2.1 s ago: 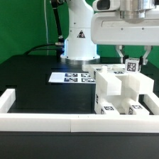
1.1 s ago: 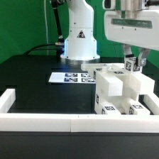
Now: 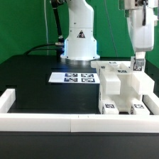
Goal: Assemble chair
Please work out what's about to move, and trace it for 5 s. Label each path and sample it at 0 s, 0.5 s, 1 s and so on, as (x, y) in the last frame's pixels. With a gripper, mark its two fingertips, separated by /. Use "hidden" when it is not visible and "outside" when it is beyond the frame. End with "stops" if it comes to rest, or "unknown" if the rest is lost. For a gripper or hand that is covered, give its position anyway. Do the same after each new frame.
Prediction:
white tagged cube nut: (138, 65) (139, 65) (140, 66) (141, 66) (141, 66) (142, 66) (142, 66) (141, 66) (141, 66) (141, 65) (143, 65)
gripper: (138, 62)/(140, 65) (143, 61)/(141, 64) (143, 60)/(143, 66) (139, 59)/(149, 65) (132, 62)/(154, 66) (130, 63)/(157, 65) (133, 64)/(152, 64) (136, 64)/(149, 64) (137, 63)/(149, 65) (139, 63)/(149, 65) (142, 62)/(149, 65)

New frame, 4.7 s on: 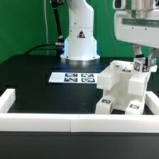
white chair assembly: (125, 88) (126, 87) (127, 87) (127, 87) (127, 87) (127, 87) (127, 87) (127, 87) (129, 86) (133, 86) (135, 85)
gripper: (140, 63)/(149, 65) (144, 62)/(149, 65) (140, 61)/(152, 67) (135, 62)/(158, 66) (131, 63)/(158, 65) (129, 64)/(157, 65) (135, 64)/(151, 65) (137, 64)/(149, 65) (138, 63)/(150, 65) (141, 63)/(150, 65) (143, 63)/(150, 66)

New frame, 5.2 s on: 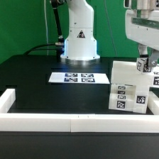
gripper: (145, 63)/(150, 66) (147, 63)/(149, 66) (149, 63)/(149, 66) (149, 62)/(150, 68) (149, 58)/(152, 65) (149, 50)/(154, 55) (145, 43)/outside (142, 43)/(158, 47) (134, 46)/outside (133, 48)/(158, 47) (124, 52)/(147, 50)

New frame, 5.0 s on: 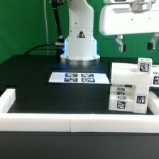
white tagged cube nut: (118, 88) (118, 88) (118, 88) (118, 88) (118, 88) (118, 88) (118, 88) (117, 88) (116, 88) (115, 88) (109, 77)
gripper: (124, 52)/(147, 50) (121, 53)/(144, 52) (107, 65)/(128, 63) (106, 73)/(127, 72) (104, 76)/(124, 75) (105, 82)/(125, 81) (104, 86)/(124, 85) (104, 88)/(124, 88) (108, 88)/(121, 88) (109, 88)/(118, 88) (97, 79)/(106, 79)

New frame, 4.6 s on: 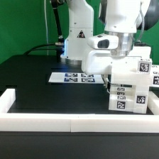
white tagged cube nut: (114, 88) (107, 75) (109, 63) (122, 53) (135, 43) (137, 48) (140, 50) (142, 52) (143, 54) (142, 55) (140, 57)
gripper: (109, 88)/(117, 88) (96, 76)/(105, 76) (103, 56)/(113, 56) (112, 44)/(122, 44) (129, 44)/(139, 43) (133, 48)/(143, 47) (132, 50)/(142, 49) (138, 53)/(147, 53) (138, 54)/(147, 53) (136, 55)/(145, 55) (134, 58)/(144, 57)

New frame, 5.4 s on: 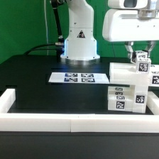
white chair assembly: (134, 84) (134, 84) (134, 84) (134, 84) (134, 84) (133, 84) (131, 83) stops
white tagged cube nut: (144, 66) (144, 66) (144, 66) (144, 66) (144, 66) (142, 65) (136, 65) stops
gripper: (134, 58)/(143, 57) (134, 58)/(143, 57) (133, 58)/(144, 57) (133, 57)/(145, 58) (134, 57)/(145, 58) (136, 57)/(145, 59) (137, 56)/(147, 59) (131, 56)/(154, 59) (131, 57)/(156, 58) (131, 58)/(155, 57) (136, 58)/(149, 57)

